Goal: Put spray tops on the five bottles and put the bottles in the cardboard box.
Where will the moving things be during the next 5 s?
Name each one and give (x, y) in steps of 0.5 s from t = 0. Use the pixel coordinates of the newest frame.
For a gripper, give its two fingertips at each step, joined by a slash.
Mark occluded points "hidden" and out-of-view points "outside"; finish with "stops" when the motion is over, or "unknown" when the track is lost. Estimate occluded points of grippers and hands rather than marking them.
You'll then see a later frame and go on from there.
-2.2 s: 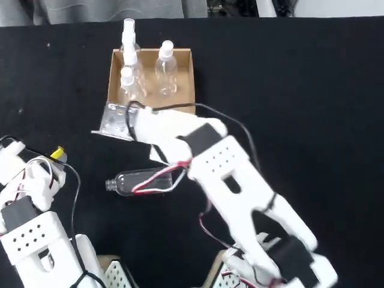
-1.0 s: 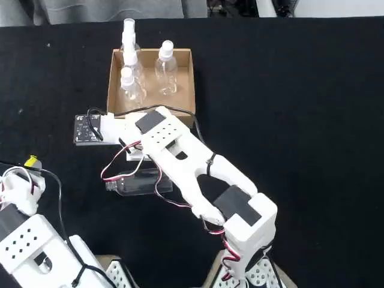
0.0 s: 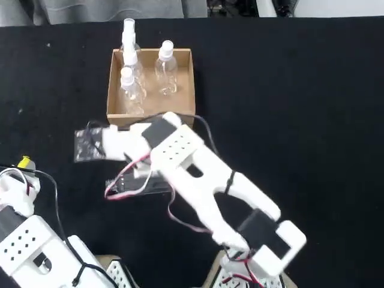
clear plastic bottle: (140, 182) (140, 182) (140, 182) hidden hidden hidden hidden (144, 185) (149, 186) (164, 181) (181, 176)
left gripper: (21, 160)/(26, 156) (15, 162)/(19, 158) (11, 163)/(16, 160) (11, 163)/(16, 160) (11, 163)/(16, 160) (11, 163)/(16, 160) (11, 163)/(16, 160) (11, 163)/(16, 160) (11, 163)/(16, 160) (14, 161)/(18, 158) (17, 156)/(22, 152)
right gripper: (156, 170)/(157, 148) (148, 184)/(150, 156) (142, 193)/(144, 161) (138, 194)/(144, 161) (136, 194)/(147, 163) (135, 194)/(150, 164) (136, 195)/(151, 168) (138, 196)/(152, 173) (143, 198)/(156, 177) (159, 192)/(173, 173) (176, 188)/(193, 170)

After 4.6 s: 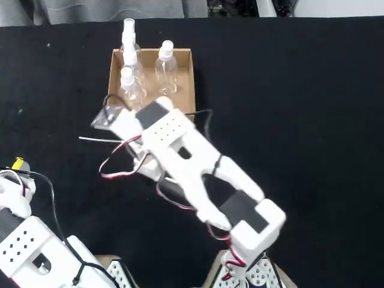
clear plastic bottle: (168, 180) (185, 175) (202, 166) (212, 145) (223, 131) (237, 123) (252, 119) (255, 118) stops
left gripper: (14, 161)/(19, 157) (18, 155)/(23, 151) (28, 151)/(34, 147) (44, 151)/(50, 148) (72, 159)/(79, 156) (89, 165)/(97, 167) (103, 165)/(114, 178) (112, 152)/(120, 182) (123, 140)/(131, 178) (131, 133)/(139, 167) (134, 131)/(142, 164)
right gripper: (163, 191)/(177, 172) (179, 187)/(197, 170) (194, 176)/(214, 161) (198, 146)/(221, 136) (207, 128)/(232, 122) (222, 117)/(248, 115) (238, 110)/(265, 111) (241, 108)/(268, 110) stops

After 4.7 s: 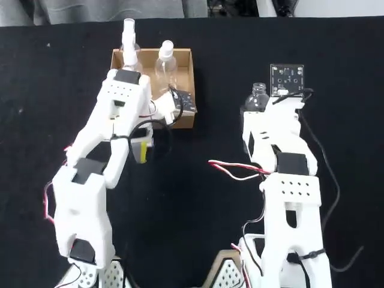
white spray top with tube: (121, 142) (122, 143) (123, 145) (123, 146) (122, 146) (121, 147) (121, 150) (121, 153) (117, 153) (111, 151) (104, 154)
cardboard box: (151, 89) (151, 88) (151, 87) (151, 87) (151, 86) (150, 80) stops
clear bottle with white cap: (166, 70) (166, 69) (166, 68) (166, 67) (166, 66) (166, 61) stops
clear bottle with white cap: (130, 93) (130, 92) (130, 91) (130, 90) (130, 88) (129, 82) stops
clear bottle with white cap: (133, 70) (133, 69) (133, 68) (133, 67) (133, 66) (134, 59) stops
clear bottle with white cap: (131, 52) (131, 51) (131, 50) (131, 49) (131, 49) (133, 42) stops
left gripper: (134, 130)/(142, 163) (134, 131)/(142, 164) (133, 132)/(141, 166) (134, 130)/(143, 164) (136, 124)/(147, 155) (135, 125)/(145, 157) (134, 134)/(142, 159) (133, 144)/(139, 161) (130, 143)/(136, 158) (125, 142)/(133, 156) (120, 144)/(130, 157)

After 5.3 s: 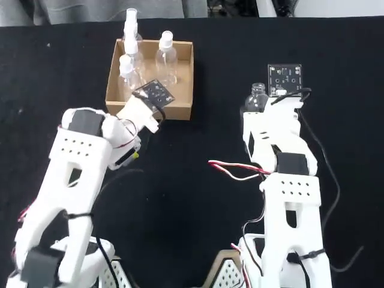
clear plastic bottle: (256, 118) (257, 115) (245, 118) (219, 129) (197, 140) (177, 153) (167, 160) (164, 163) (163, 164) (159, 167) (157, 169)
white spray top with tube: (99, 158) (108, 147) (114, 123) (113, 114) (103, 105) (98, 98) (109, 102) (117, 108) (101, 115) (90, 126) (107, 129)
left gripper: (117, 146)/(130, 158) (119, 132)/(134, 136) (109, 109)/(129, 109) (100, 99)/(122, 98) (87, 90)/(111, 85) (78, 86)/(102, 77) (89, 88)/(112, 79) (98, 93)/(120, 85) (78, 106)/(104, 96) (62, 123)/(92, 110) (81, 122)/(111, 112)
right gripper: (242, 107)/(269, 109) (243, 105)/(271, 106) (227, 112)/(258, 109) (200, 125)/(233, 114) (177, 139)/(205, 121) (158, 156)/(183, 133) (148, 166)/(170, 140) (145, 169)/(166, 143) (143, 171)/(165, 144) (140, 174)/(160, 146) (138, 176)/(158, 148)

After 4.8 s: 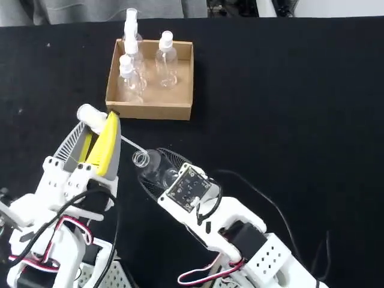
clear plastic bottle: (157, 169) (157, 169) (157, 169) (157, 169) (157, 169) (160, 165) (162, 162) stops
white spray top with tube: (109, 128) (105, 130) (103, 133) (110, 137) (125, 141) (136, 145) (146, 147) (148, 150) stops
left gripper: (83, 121)/(113, 112) (78, 123)/(107, 113) (76, 125)/(104, 115) (86, 126)/(113, 118) (106, 127)/(130, 123) (119, 131)/(143, 130) (130, 134)/(154, 135) (129, 132)/(160, 137) (115, 128)/(152, 133) (91, 122)/(130, 122) (76, 121)/(114, 115)
right gripper: (138, 176)/(158, 148) (138, 176)/(158, 148) (138, 176)/(158, 148) (138, 176)/(158, 148) (138, 176)/(158, 148) (141, 172)/(160, 144) (142, 169)/(162, 141) stops

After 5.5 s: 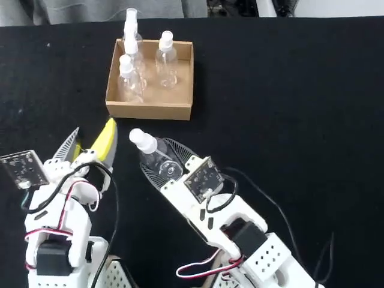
clear plastic bottle: (161, 159) (160, 157) (159, 155) (157, 155) (156, 154) (160, 151) (163, 149) (165, 151) (179, 142) (186, 132) (191, 120)
white spray top with tube: (149, 145) (154, 147) (157, 149) (159, 152) (160, 154) (165, 152) (167, 149) (167, 151) (182, 141) (192, 132) (199, 121)
left gripper: (79, 127)/(113, 118) (97, 129)/(132, 126) (109, 130)/(144, 131) (95, 130)/(130, 127) (82, 130)/(116, 124) (72, 143)/(103, 133) (72, 150)/(93, 142) (76, 154)/(91, 149) (82, 157)/(92, 153) (86, 170)/(95, 167) (90, 180)/(98, 179)
right gripper: (140, 164)/(164, 138) (141, 163)/(164, 137) (142, 162)/(165, 136) (141, 161)/(164, 136) (140, 160)/(163, 136) (144, 156)/(168, 133) (147, 154)/(171, 131) (149, 157)/(172, 134) (162, 147)/(188, 126) (167, 133)/(198, 115) (171, 118)/(206, 102)

